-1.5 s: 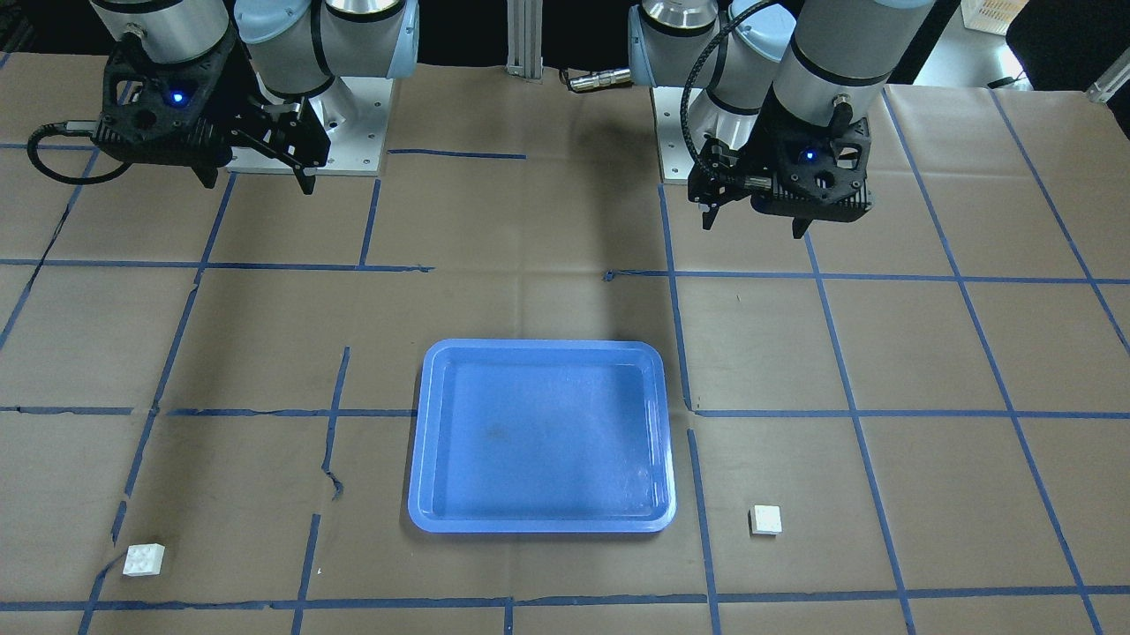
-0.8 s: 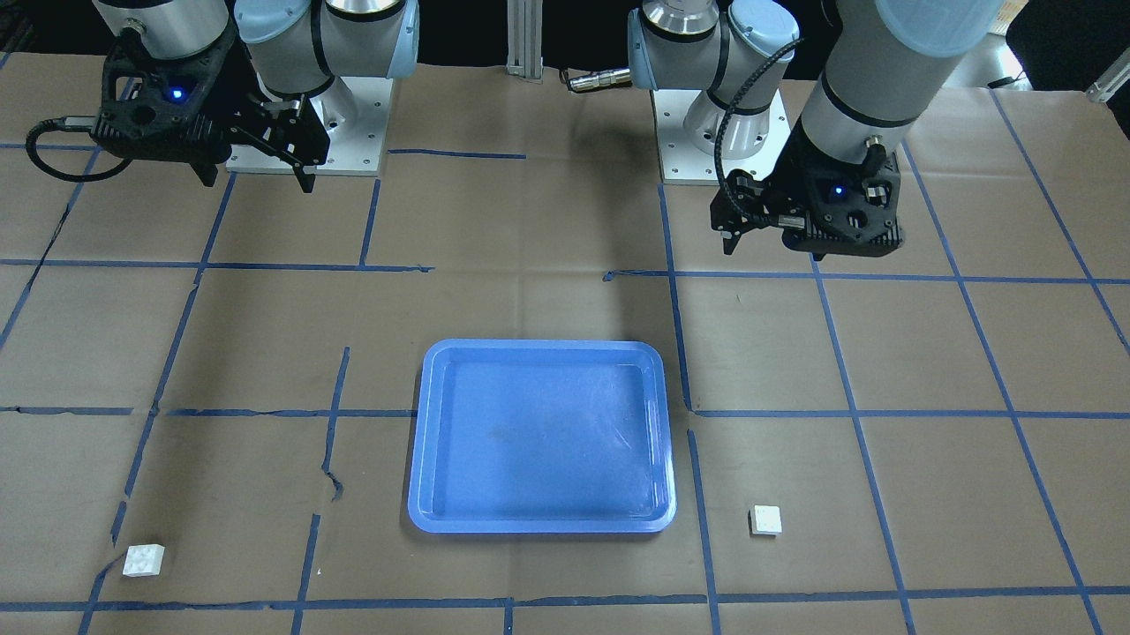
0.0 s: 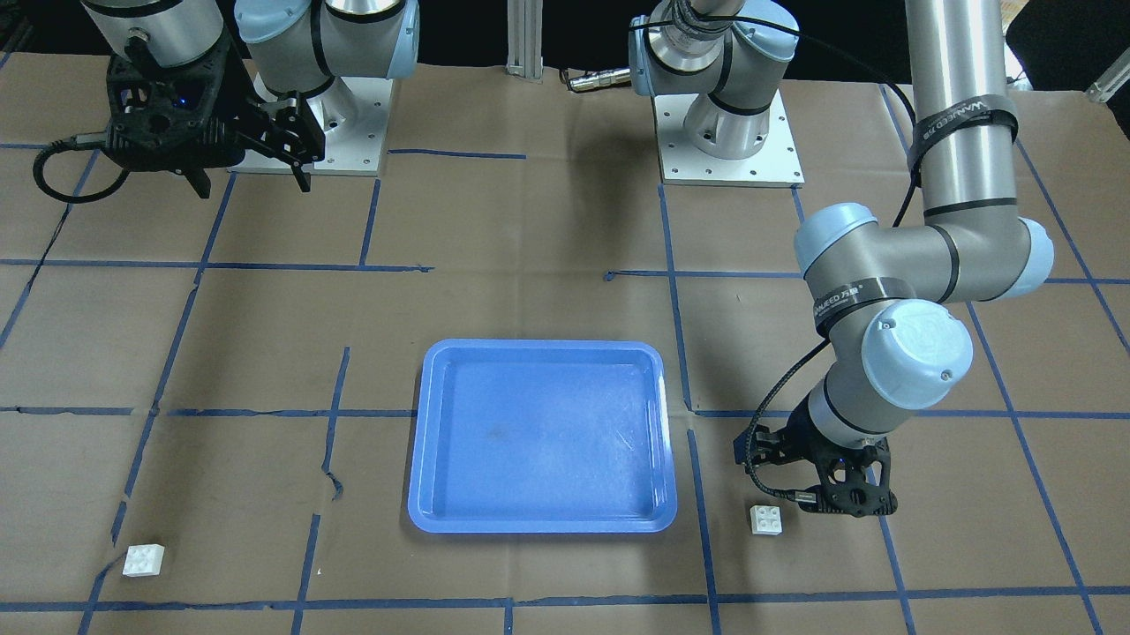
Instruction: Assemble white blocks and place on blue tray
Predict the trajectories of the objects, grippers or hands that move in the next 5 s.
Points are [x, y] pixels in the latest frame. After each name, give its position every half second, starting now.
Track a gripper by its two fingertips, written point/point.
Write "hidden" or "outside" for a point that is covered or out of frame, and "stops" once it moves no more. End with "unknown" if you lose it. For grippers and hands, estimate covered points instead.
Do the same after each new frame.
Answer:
small white block: [765, 520] [767, 520] [769, 520] [751, 509] [690, 473] [629, 437] [579, 414] [559, 423] [551, 427] stops
small white block: [143, 559] [143, 559] [143, 559] [143, 559] [143, 559] [143, 559] [143, 559] [143, 558] [143, 549] [142, 534] [215, 517]
robot's left gripper: [818, 461]/[749, 459] [807, 498]/[741, 495] [789, 504]/[748, 502] [780, 507]/[755, 506] [763, 486]/[737, 481] [642, 424]/[621, 408] [596, 418]/[587, 395] [574, 433]/[568, 410] [563, 438]/[555, 398] [583, 431]/[567, 369] [649, 329]/[621, 262]
robot's right gripper: [305, 189]/[214, 194] [281, 194]/[192, 223] [200, 240]/[125, 298] [77, 347]/[24, 429] [67, 471]/[32, 559] [135, 515]/[112, 594] [161, 517]/[144, 592] [158, 531]/[147, 580] [150, 544]/[142, 573] [134, 533]/[125, 564] [217, 487]/[210, 517]

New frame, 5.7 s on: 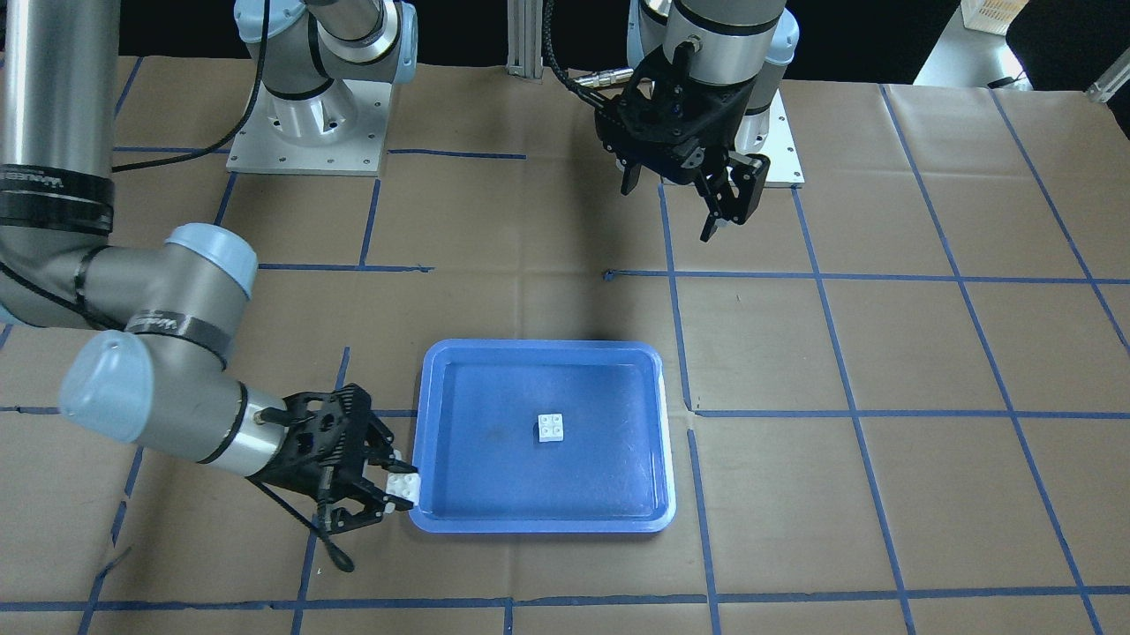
small white block: [403, 489] [446, 470] [490, 451] [522, 435] [526, 427] [530, 425] stops
robot's left gripper: [705, 235]/[633, 192] [790, 197]/[700, 183] [810, 189]/[719, 184] stops
robot's right gripper: [412, 475]/[407, 503] [507, 460]/[502, 485] [530, 438]/[527, 461] [531, 425]/[528, 448] [536, 418]/[532, 441] [544, 413]/[542, 436] stops

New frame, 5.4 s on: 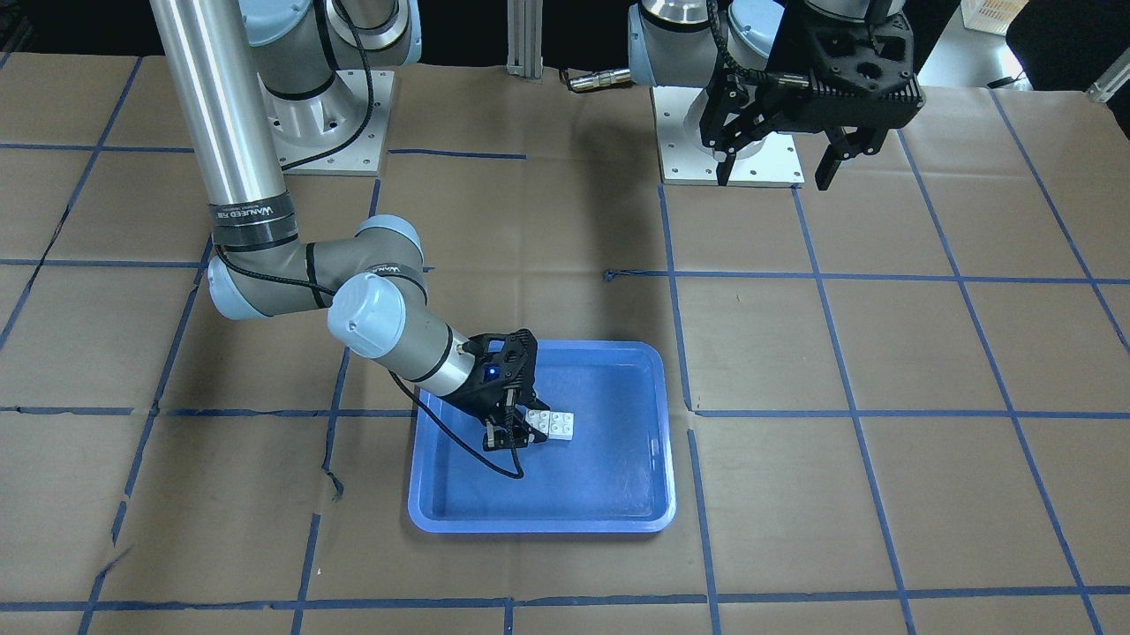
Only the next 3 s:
robot's right gripper: [546, 413]/[544, 436] [546, 404]/[542, 443] [545, 395]/[535, 450] [535, 396]/[513, 454] [494, 376]/[457, 432] [392, 371]/[332, 421] [302, 335]/[216, 366]

